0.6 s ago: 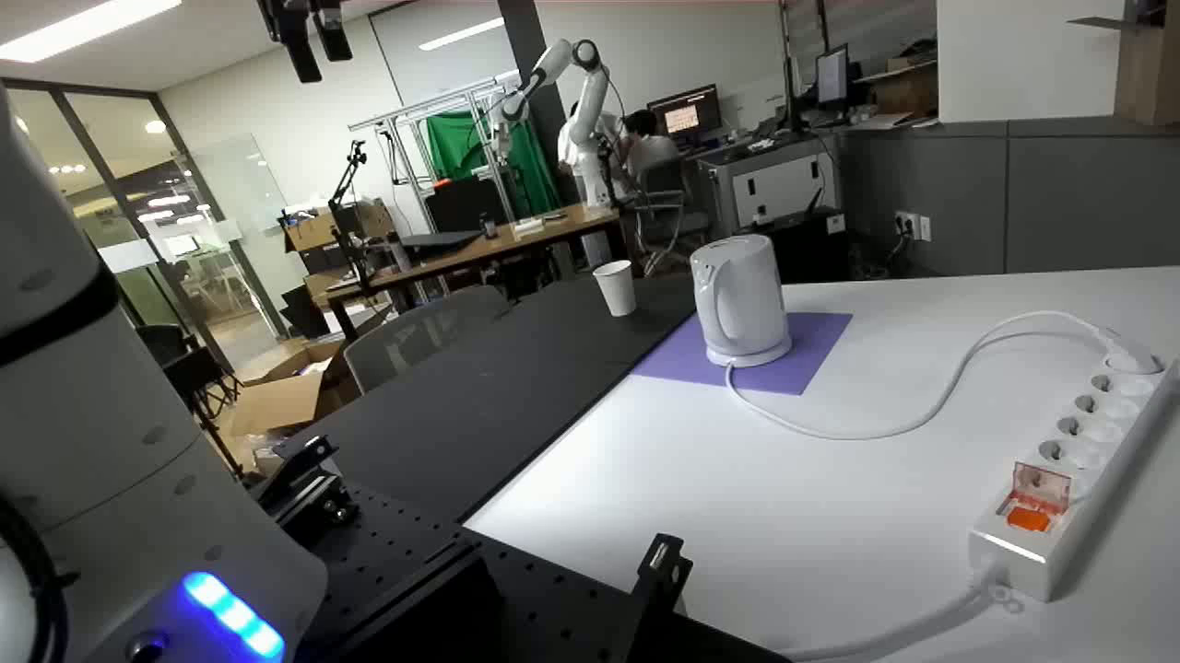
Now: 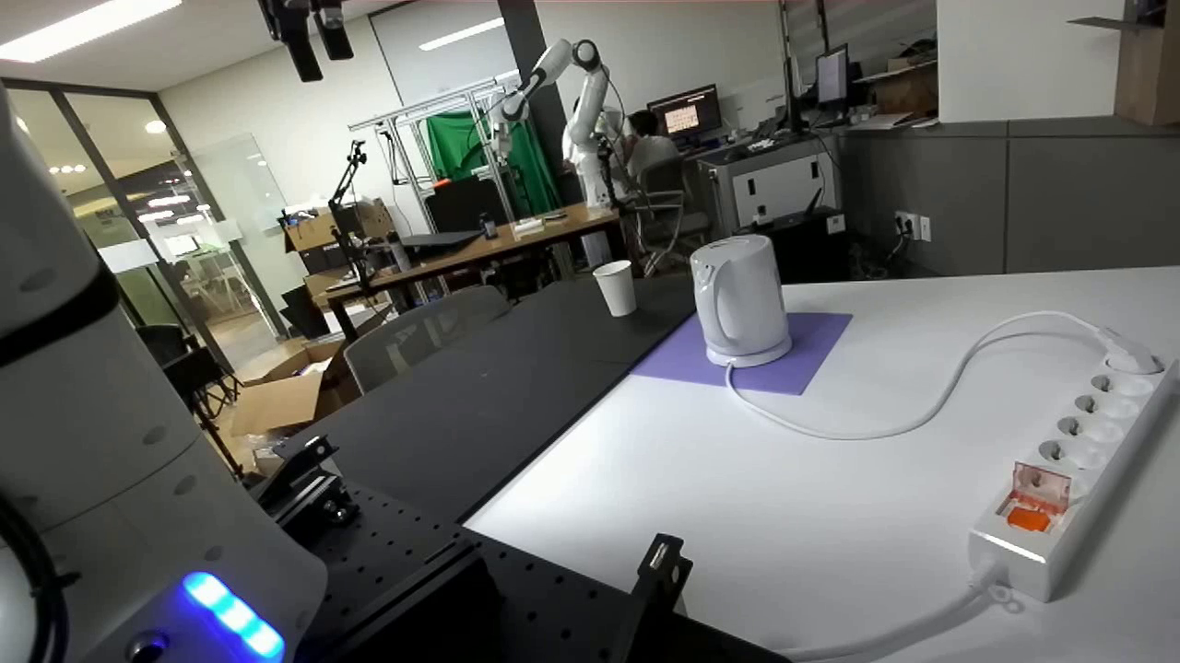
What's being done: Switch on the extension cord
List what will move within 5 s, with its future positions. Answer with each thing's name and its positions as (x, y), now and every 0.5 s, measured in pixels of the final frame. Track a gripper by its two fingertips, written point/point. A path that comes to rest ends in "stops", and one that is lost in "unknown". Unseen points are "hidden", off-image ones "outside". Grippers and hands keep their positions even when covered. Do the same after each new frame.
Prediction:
gripper: (345, 57)/(316, 77) (345, 57)/(316, 77) (417, 44)/(389, 77) (576, 80)/(543, 97) (678, 122)/(663, 127) (699, 128)/(698, 128) (720, 144)/(719, 144) (875, 256)/(874, 255) (925, 422)/(924, 421) (932, 422)/(931, 422) (946, 418)/(945, 417)

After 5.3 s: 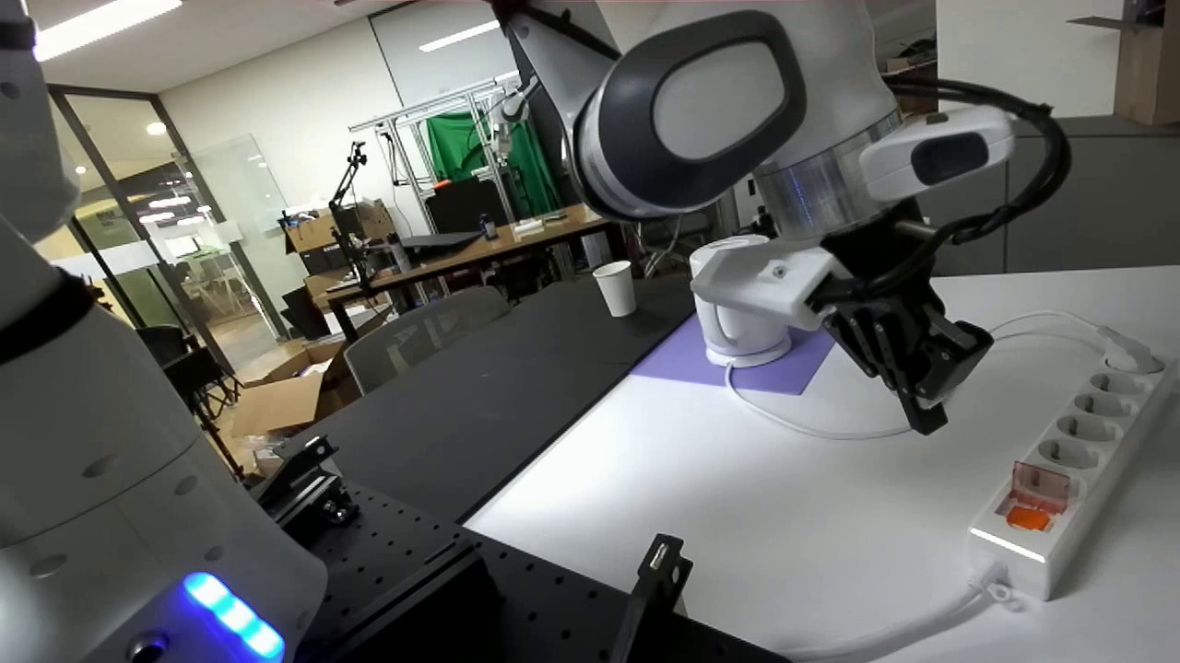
white power strip with orange switch: (1073, 466) (1073, 466) (1075, 467) (1079, 468) (1081, 468) (1085, 469) (1090, 470) (1093, 471) (1088, 462) (1066, 431) (1069, 435)
gripper: (933, 421)/(932, 421) (961, 456)/(961, 455) (1017, 499)/(1016, 499) (1050, 515)/(1049, 514) (1052, 516)/(1051, 515) (1050, 517)/(1049, 517) (1053, 519)/(1051, 518) (1059, 522)/(1058, 521) (1052, 514)/(1051, 513) (992, 418)/(991, 418) (979, 329)/(949, 325)

